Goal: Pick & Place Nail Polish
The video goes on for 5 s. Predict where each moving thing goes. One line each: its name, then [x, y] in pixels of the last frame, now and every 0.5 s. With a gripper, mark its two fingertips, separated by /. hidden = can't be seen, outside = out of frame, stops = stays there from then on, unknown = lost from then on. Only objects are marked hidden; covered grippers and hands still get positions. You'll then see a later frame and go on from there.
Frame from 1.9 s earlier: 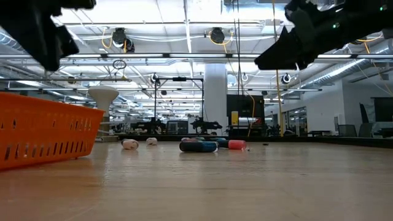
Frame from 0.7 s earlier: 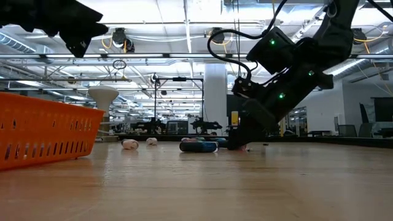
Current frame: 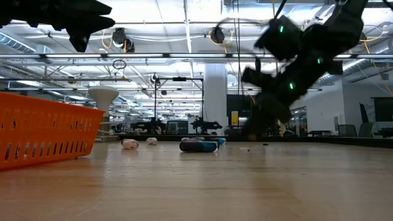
coral pink nail polish bottle: [242, 133] [236, 95] [232, 65] [232, 64] [233, 66] [234, 66] [231, 60] hidden hidden [16, 12] [36, 93]
robot's left gripper: [115, 21]/[111, 10] [131, 37]/[130, 26] [168, 67]/[172, 42] [226, 73]/[234, 42] [259, 79]/[268, 50] [260, 73]/[264, 61] [253, 58]/[254, 52] [221, 4]/outside outside [20, 12]/outside [33, 112]/[26, 104]
robot's right gripper: [236, 131]/[237, 129] [232, 82]/[232, 76] [231, 71]/[231, 65] [232, 69]/[231, 64] [234, 73]/[234, 68] [235, 74]/[235, 68] [241, 69]/[242, 59] [264, 58]/[271, 48] [264, 71]/[271, 68] [255, 76]/[261, 75] [254, 77]/[261, 76]

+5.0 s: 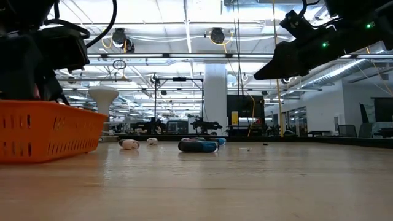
dark teal nail polish bottle: [199, 147] [199, 147] [199, 147] [199, 147] [198, 147] [198, 139] [197, 99] hidden hidden [186, 76] [187, 70]
robot's left gripper: [33, 112]/[26, 104] [42, 120]/[16, 91] outside outside [130, 26]/[117, 2] [131, 39]/[121, 18] [136, 56]/[135, 38] [141, 64]/[142, 47] [147, 64]/[148, 46] [149, 58]/[151, 34] [175, 74]/[181, 52]
robot's right gripper: [254, 77]/[261, 76] [254, 77]/[260, 76] [246, 68]/[250, 71] [213, 109]/[213, 112] [210, 158]/[208, 155] [215, 162]/[214, 160] [202, 98]/[200, 100] outside outside [193, 80]/[193, 82] [191, 76]/[192, 75]

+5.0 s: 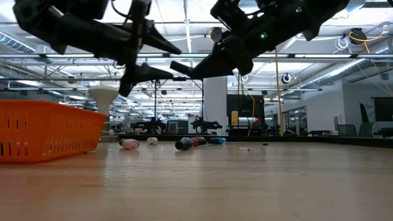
dark teal nail polish bottle: [187, 70] [190, 68] [191, 68] [185, 62] hidden hidden hidden hidden hidden hidden hidden
robot's left gripper: [175, 74]/[181, 52] [202, 78]/[210, 56] [206, 74]/[208, 67] [202, 64]/[203, 60] [168, 64]/[169, 61] [130, 70]/[130, 67] outside [54, 74]/[41, 62] [64, 80]/[43, 59] [109, 75]/[104, 58] [126, 96]/[124, 92]
robot's right gripper: [191, 76]/[192, 75] [193, 73]/[195, 70] [195, 72]/[196, 69] [204, 78]/[208, 74] [230, 70]/[233, 69] [245, 69]/[248, 70] [244, 69]/[248, 70] [244, 69]/[248, 70] [243, 67]/[248, 69] [234, 68]/[237, 73] [233, 67]/[236, 72]

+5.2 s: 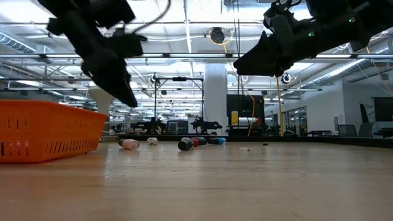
pale peach nail polish bottle: [130, 144] [130, 144] [139, 144] [148, 144] [159, 123] [158, 61] [111, 37] [65, 65] [55, 90] hidden hidden
robot's left gripper: [138, 108]/[135, 107] [132, 128]/[123, 130] [132, 149]/[123, 153] [132, 150]/[129, 151] [143, 135]/[142, 136] [153, 68]/[152, 67] [96, 52]/[94, 50] [44, 71]/[41, 70] [34, 103]/[27, 100] [44, 104]/[36, 100] [66, 90]/[60, 85]

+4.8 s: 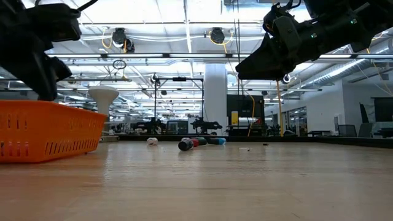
dark grey nail polish bottle: [185, 145] [185, 145] [185, 145] [185, 145] [185, 145] [193, 145] [201, 145] [206, 145] [212, 145] stops
robot's left gripper: [54, 99]/[47, 95] [66, 88]/[60, 82] [76, 91]/[72, 83] [92, 81]/[83, 62] [137, 47]/[136, 34] [141, 53]/[143, 41] [141, 53]/[143, 42] [140, 55]/[142, 43] stops
robot's right gripper: [235, 70]/[237, 76] [235, 70]/[237, 76] [235, 70]/[237, 76] [235, 72]/[237, 77] [208, 100]/[211, 106] [172, 132]/[176, 135] [193, 137]/[194, 140] [210, 125]/[208, 122] [207, 143]/[204, 141] [216, 163]/[213, 158] [224, 167]/[222, 165]

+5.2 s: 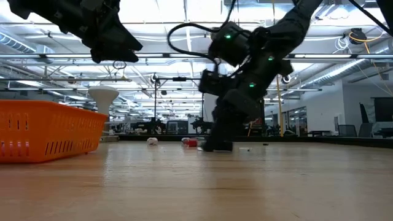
dark grey nail polish bottle: [215, 146] [212, 101] [203, 72] [201, 71] [203, 75] [204, 76] [204, 73] [204, 67] hidden hidden [71, 60]
robot's left gripper: [140, 59]/[143, 48] [167, 66]/[172, 51] [180, 89]/[188, 70] [197, 76]/[205, 55] [209, 83]/[219, 64] [212, 78]/[215, 73] [207, 76]/[209, 73] [210, 68]/[211, 65] outside [110, 27]/[101, 16] [96, 58]/[92, 52]
robot's right gripper: [220, 158]/[219, 157] [202, 102]/[201, 99] [192, 75]/[193, 70] [191, 73]/[192, 69] [193, 76]/[193, 71] [195, 79]/[195, 74] [217, 73]/[223, 65] [264, 79]/[271, 78] [279, 67]/[282, 74] stops

